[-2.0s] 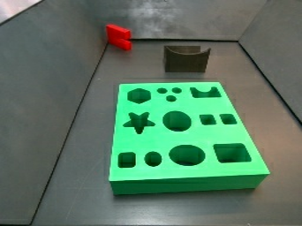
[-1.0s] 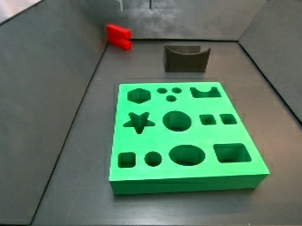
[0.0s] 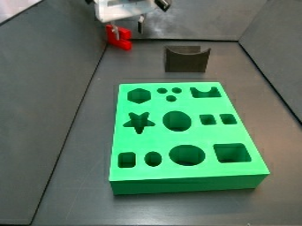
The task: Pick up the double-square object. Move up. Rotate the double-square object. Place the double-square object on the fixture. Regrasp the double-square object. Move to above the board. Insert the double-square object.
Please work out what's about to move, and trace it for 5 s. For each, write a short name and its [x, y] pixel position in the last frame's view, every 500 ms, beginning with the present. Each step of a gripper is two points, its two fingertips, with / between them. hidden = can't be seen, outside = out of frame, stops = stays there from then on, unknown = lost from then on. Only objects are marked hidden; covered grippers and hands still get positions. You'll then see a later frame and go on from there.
red double-square object: [118, 37] [120, 37] [121, 37] [121, 37] [121, 37] [120, 25] [128, 17] [130, 17] [133, 17] [135, 17] [137, 17]
gripper: [140, 34]/[120, 40] [137, 42]/[119, 49] [132, 45]/[124, 48] [131, 45]/[123, 48] [131, 45]/[123, 48] [131, 35]/[122, 38] [138, 27]/[129, 30] [140, 28]/[130, 30] [141, 28]/[129, 29] stops

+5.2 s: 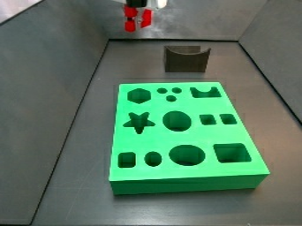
red double-square object: [138, 17] [140, 17] [142, 18] [143, 19] [142, 20] [141, 22] [138, 23] [135, 23] [133, 28] [133, 36] [133, 42]
gripper: [140, 30]/[130, 28] [138, 31]/[132, 27] [136, 31]/[134, 27] [134, 31]/[136, 27] [132, 31]/[138, 27] [131, 31]/[139, 27] [129, 30]/[140, 28] [129, 29]/[141, 29] [128, 32]/[140, 32] [129, 46]/[140, 46] [124, 56]/[148, 55]

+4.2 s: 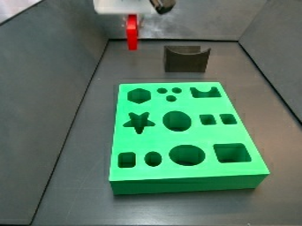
red double-square object: [132, 32] [133, 38] [134, 45] [134, 51] stops
gripper: [129, 37]/[140, 37] [130, 53]/[141, 52] [124, 53]/[148, 52] [123, 36]/[148, 35] [120, 24]/[147, 22] [122, 29]/[146, 24] [125, 30]/[143, 22] [129, 31]/[140, 22] [133, 32]/[135, 21] [138, 32]/[131, 22] [143, 31]/[127, 23]

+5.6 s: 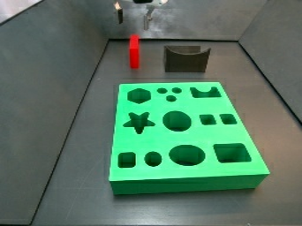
red double-square object: [134, 51] [134, 51] [134, 51] [134, 51] [134, 51] [133, 44] [132, 27] [133, 15] [134, 3] [148, 2] [164, 4]
gripper: [146, 29]/[123, 24] [148, 27]/[121, 26] [147, 31]/[121, 31] [147, 46]/[122, 45] [143, 57]/[128, 57] [141, 48]/[130, 48] [142, 33]/[130, 33] [141, 14]/[129, 14] outside [157, 4]/[144, 5] [173, 7]/[159, 9]

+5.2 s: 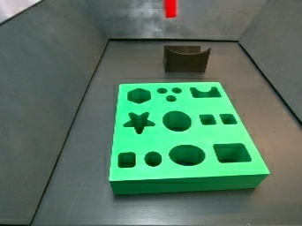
red double-square object: [170, 4] [183, 1] [188, 0] [189, 2] [188, 12] [187, 30] [187, 40] stops
gripper: [179, 8]/[164, 10] [188, 3]/[174, 5] [196, 3]/[182, 3] [196, 3]/[182, 3] [192, 30]/[179, 29] [191, 51]/[179, 51] [191, 57]/[180, 57] [201, 48]/[174, 47] [206, 27]/[177, 26] [212, 9]/[180, 6] [216, 3]/outside

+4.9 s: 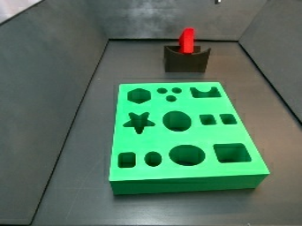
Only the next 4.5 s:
red double-square object: [186, 41] [186, 41] [186, 41] [186, 41] [186, 41] [186, 41] [186, 41] [187, 38] [187, 34] [187, 31]
gripper: [217, 3]/outside [215, 3]/outside [213, 0]/outside outside outside outside [202, 22]/[172, 21] [200, 41]/[172, 41] [192, 53]/[177, 53] [195, 37]/[182, 38]

